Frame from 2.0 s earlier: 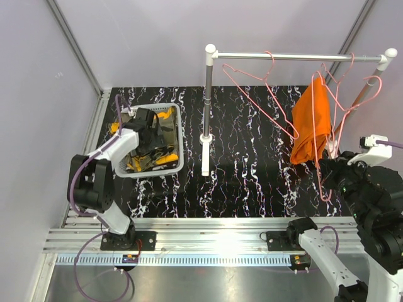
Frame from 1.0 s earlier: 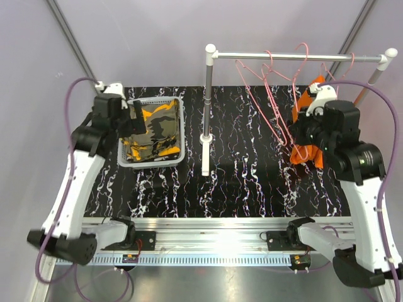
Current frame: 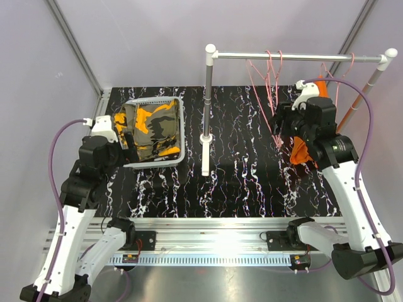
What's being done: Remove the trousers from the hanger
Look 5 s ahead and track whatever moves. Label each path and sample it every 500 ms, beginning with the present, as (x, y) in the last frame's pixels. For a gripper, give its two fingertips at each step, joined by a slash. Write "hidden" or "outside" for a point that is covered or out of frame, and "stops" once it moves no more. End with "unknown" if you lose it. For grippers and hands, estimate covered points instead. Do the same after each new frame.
orange trousers: (311, 123) (311, 123) (311, 123) (309, 124) (306, 123) (303, 124) (302, 125) (303, 118) (296, 130) (292, 147) (291, 153)
pink wire hanger: (334, 120) (334, 120) (334, 120) (330, 108) (326, 102) (326, 100) (328, 97) (328, 91) (325, 109) (322, 131) (320, 141)
pink wire hanger: (275, 99) (269, 98) (268, 96) (268, 97) (267, 92) (267, 92) (267, 93) (269, 96) stops
pink wire hanger: (264, 98) (259, 98) (256, 96) (256, 96) (255, 91) (256, 92) (256, 93) (257, 96) stops
robot's left gripper: (109, 149)/(135, 146) (107, 154)/(132, 149) (112, 154)/(137, 150) (115, 154)/(140, 151) (118, 154)/(142, 152) (119, 154)/(144, 152) (120, 154)/(144, 152) (123, 153)/(147, 152) (177, 140)/(199, 152) (275, 164)/(293, 194) (290, 160)/(306, 184)
robot's right gripper: (269, 122)/(287, 121) (291, 125)/(319, 130) (311, 120)/(339, 128) (312, 120)/(325, 124) (312, 122)/(312, 122) (314, 123)/(314, 124) (317, 118)/(317, 118) (317, 110)/(317, 110) (313, 132)/(314, 132) (307, 156)/(307, 156) (304, 167)/(304, 167)

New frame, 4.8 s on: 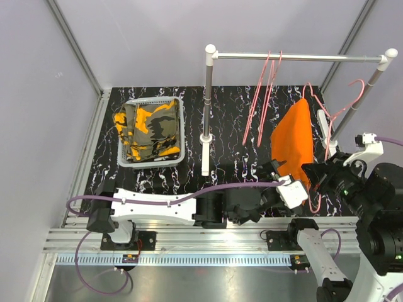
orange trousers: (292, 153) (289, 154) (288, 155) (289, 154) (284, 151) (273, 148) (259, 133) (223, 121) (170, 107) (120, 117) (136, 130)
pink wire hanger: (321, 140) (319, 142) (318, 142) (317, 140) (313, 137) (302, 131) (297, 127) (296, 125) (306, 125) (323, 121) (324, 122)
robot's left gripper: (286, 162)/(302, 190) (292, 161)/(305, 182) (284, 164)/(294, 185) (291, 164)/(299, 179) (293, 163)/(294, 163) (271, 143)/(271, 144) (248, 121)/(249, 122) (200, 90)/(201, 90) (140, 64)/(141, 64) (99, 82)/(99, 82) (146, 107)/(146, 107)
robot's right gripper: (304, 164)/(304, 164) (303, 167)/(303, 167) (303, 166)/(303, 166) (302, 167)/(302, 167) (301, 162)/(301, 162) (295, 158)/(295, 158) (292, 156)/(293, 156) (292, 156)/(292, 156) (296, 157)/(296, 156) (308, 155)/(308, 155) (307, 159)/(307, 159)

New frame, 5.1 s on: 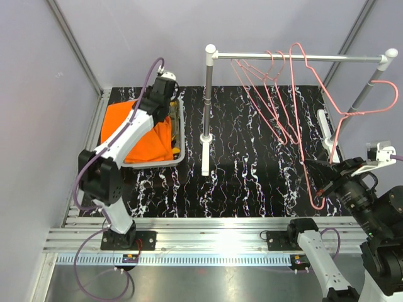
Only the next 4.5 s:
orange trousers: (139, 132) (143, 130) (147, 129) stops
pink wire hanger: (324, 123) (322, 123) (325, 123) (332, 122) (329, 124) (310, 118) (297, 101) (280, 102) (280, 97) (283, 99)
robot's left gripper: (148, 106)/(149, 106) (160, 98)/(161, 98) (162, 103)/(177, 104) (141, 105)/(163, 97) (152, 137)/(171, 130) (137, 126)/(158, 116) (102, 138)/(128, 131) (101, 155)/(128, 151) (92, 158)/(120, 153) (83, 172)/(112, 169)
robot's right gripper: (307, 159)/(307, 159) (307, 159)/(307, 159) (305, 159)/(305, 159) (317, 155)/(317, 155) (316, 155)/(316, 155) (302, 145)/(302, 145) (293, 124)/(294, 124) (278, 125)/(285, 125) (288, 137)/(315, 138) (314, 167)/(344, 169)

